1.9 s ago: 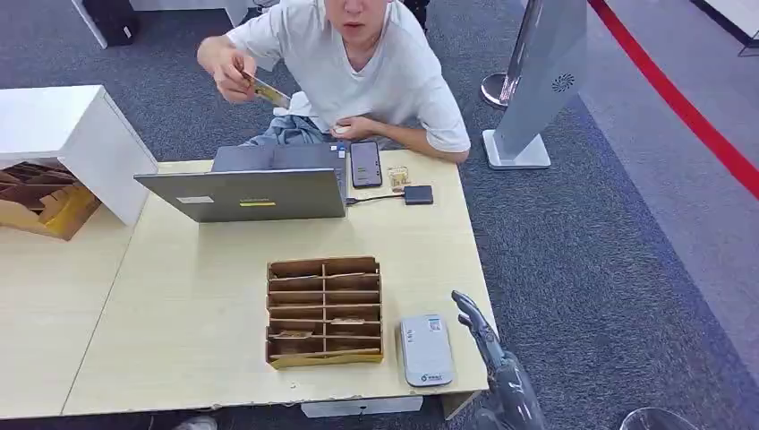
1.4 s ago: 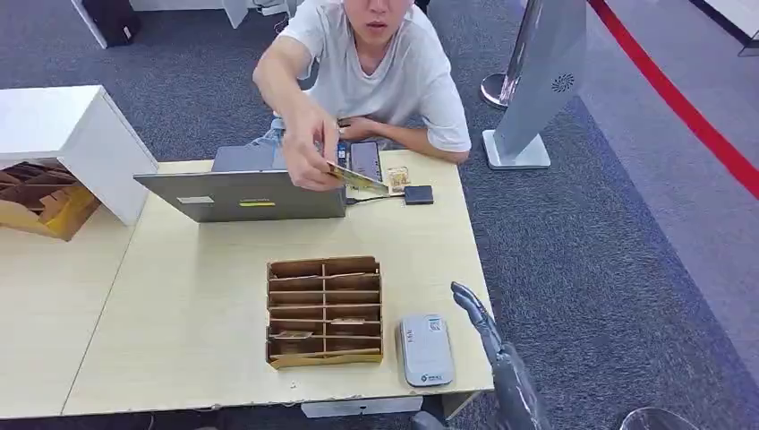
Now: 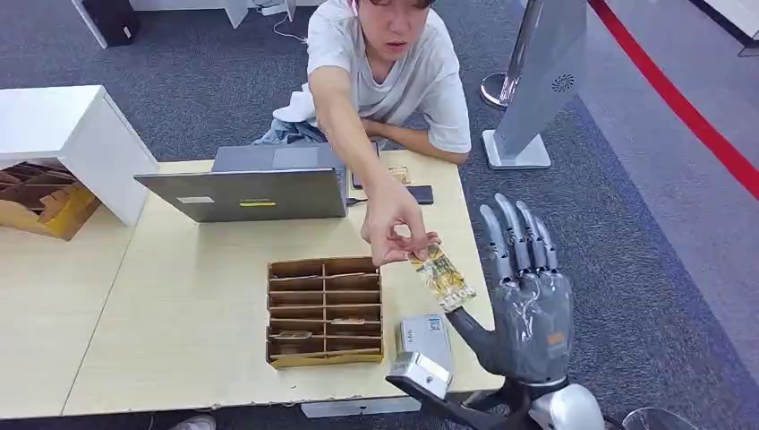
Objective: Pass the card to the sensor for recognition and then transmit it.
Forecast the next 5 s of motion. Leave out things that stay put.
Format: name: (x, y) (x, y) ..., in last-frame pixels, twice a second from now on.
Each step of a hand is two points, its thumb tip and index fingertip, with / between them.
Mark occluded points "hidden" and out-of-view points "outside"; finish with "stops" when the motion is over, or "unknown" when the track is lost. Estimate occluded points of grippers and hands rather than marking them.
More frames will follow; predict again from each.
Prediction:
yellow picture card: (441, 277) (447, 270) (453, 263) (439, 284) (428, 309) (428, 349) (429, 358) (436, 356) (440, 355) (436, 352) (431, 353)
robot hand: (449, 310)/(483, 207) (457, 289)/(474, 229) (465, 267)/(466, 252) (453, 286)/(454, 269) (443, 309)/(445, 290) (441, 347)/(448, 325) (442, 354)/(449, 331) (452, 354)/(455, 335) (456, 353)/(458, 334) (453, 350)/(454, 331) (449, 350)/(450, 330)
human hand on the left: (421, 249)/(409, 253) (428, 233)/(413, 251) (435, 217)/(416, 249) (389, 173)/(379, 192) (354, 137)/(350, 147) (362, 140)/(358, 154) (353, 135)/(355, 145) (358, 133)/(363, 145) (358, 133)/(362, 145) (354, 134)/(357, 144) (352, 135)/(354, 146)

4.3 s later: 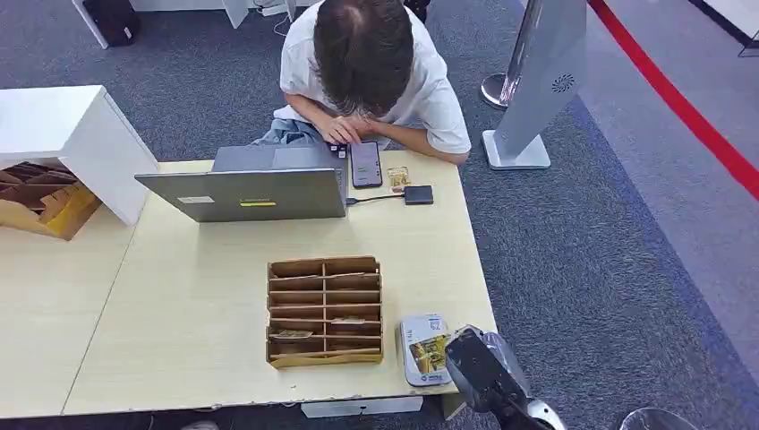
human hand on the left: (355, 133)/(358, 143) (353, 134)/(355, 145) (352, 135)/(355, 148) (359, 133)/(365, 145) (370, 134)/(371, 151) (362, 138)/(356, 156) (365, 138)/(358, 156) (359, 137)/(355, 154) (357, 137)/(354, 152) stops

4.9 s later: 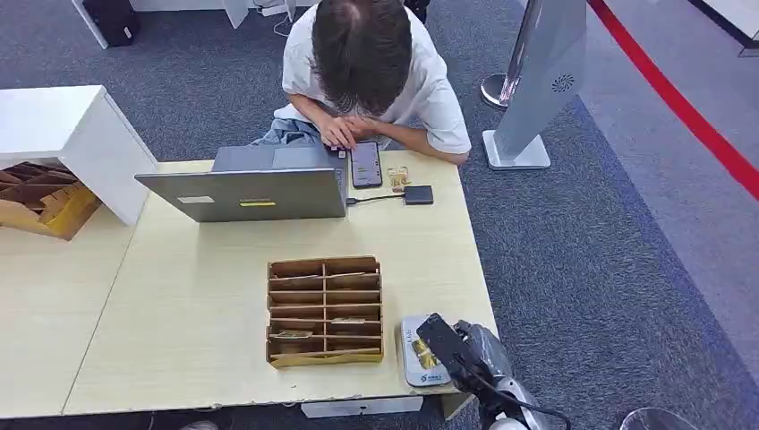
yellow picture card: (438, 350) (454, 329) (470, 308) (486, 287) (489, 259) (470, 240) (451, 233) (440, 228) (408, 183) (340, 118) (338, 126)
robot hand: (452, 346)/(454, 324) (464, 327)/(468, 307) (477, 308)/(483, 290) (490, 290)/(497, 273) (493, 263)/(504, 251) (482, 245)/(492, 234) (464, 239)/(466, 223) (435, 235)/(438, 220) (417, 257)/(431, 188) (390, 265)/(429, 183) (402, 282)/(441, 186)
human hand on the left: (352, 137)/(353, 148) (355, 135)/(355, 148) (358, 134)/(357, 148) (361, 133)/(358, 147) (359, 131)/(356, 147) (376, 132)/(372, 140) (425, 189)/(422, 229) (422, 222)/(428, 235) (401, 175)/(409, 186) (330, 114)/(328, 121) (340, 123)/(335, 134)

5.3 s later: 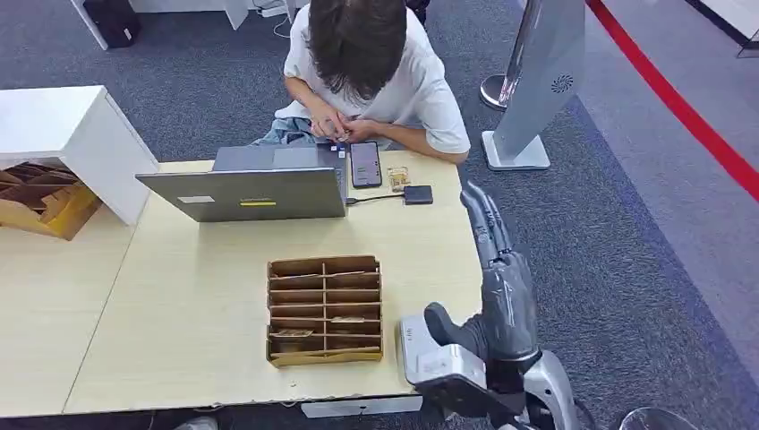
robot hand: (432, 308)/(463, 194) (465, 270)/(470, 244) (465, 274)/(470, 248) (461, 276)/(465, 248) (429, 314)/(451, 247) (397, 353)/(436, 245) (362, 359)/(392, 244) (335, 351)/(336, 252) (329, 350)/(315, 264) (332, 351)/(314, 274) (336, 352)/(313, 285)
human hand on the left: (345, 128)/(342, 138) (352, 134)/(353, 150) (362, 139)/(355, 157) (362, 137)/(355, 153) (357, 136)/(354, 152) (353, 136)/(354, 150) (358, 136)/(356, 149) (369, 134)/(366, 148) (369, 133)/(369, 148) (362, 134)/(362, 148) (354, 134)/(356, 148)

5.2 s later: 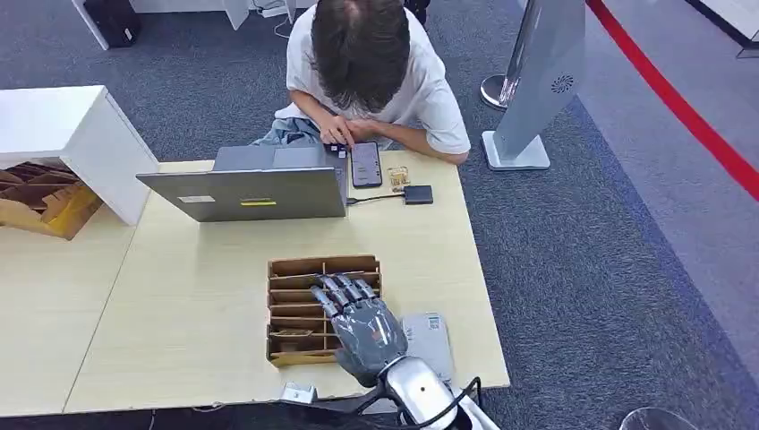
robot hand: (338, 353)/(313, 289) (338, 347)/(319, 295) (342, 341)/(331, 303) (346, 341)/(335, 304) (353, 343)/(343, 305) (352, 341)/(342, 307) (350, 338)/(342, 309) (349, 336)/(341, 309) (348, 334)/(339, 307) (347, 331)/(340, 308) (346, 327)/(342, 311)
human hand on the left: (351, 134)/(353, 148) (355, 134)/(356, 149) (368, 134)/(365, 149) (371, 132)/(369, 148) (363, 133)/(359, 148) (360, 133)/(359, 147) (357, 133)/(359, 145) stops

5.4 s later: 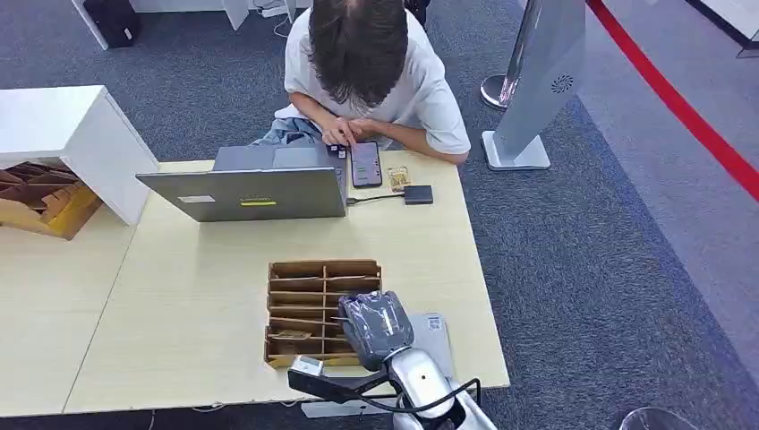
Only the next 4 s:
thin tan card: (351, 320) (350, 304) (351, 290) (353, 277) (393, 264) (426, 237) (432, 233) (419, 234) (349, 142)
robot hand: (345, 324)/(343, 312) (342, 308)/(341, 295) (343, 294)/(343, 280) (351, 283)/(349, 269) (383, 265)/(384, 253) (425, 240)/(427, 230) (430, 238)/(432, 227) (417, 239)/(418, 226) (384, 260)/(418, 187)
human hand on the left: (353, 133)/(355, 147) (359, 133)/(355, 148) (359, 131)/(352, 146) (349, 127)/(343, 138) (348, 122)/(339, 132) (391, 173)/(378, 204) (421, 217)/(418, 237) (409, 226)/(405, 239) (340, 132)/(349, 148)

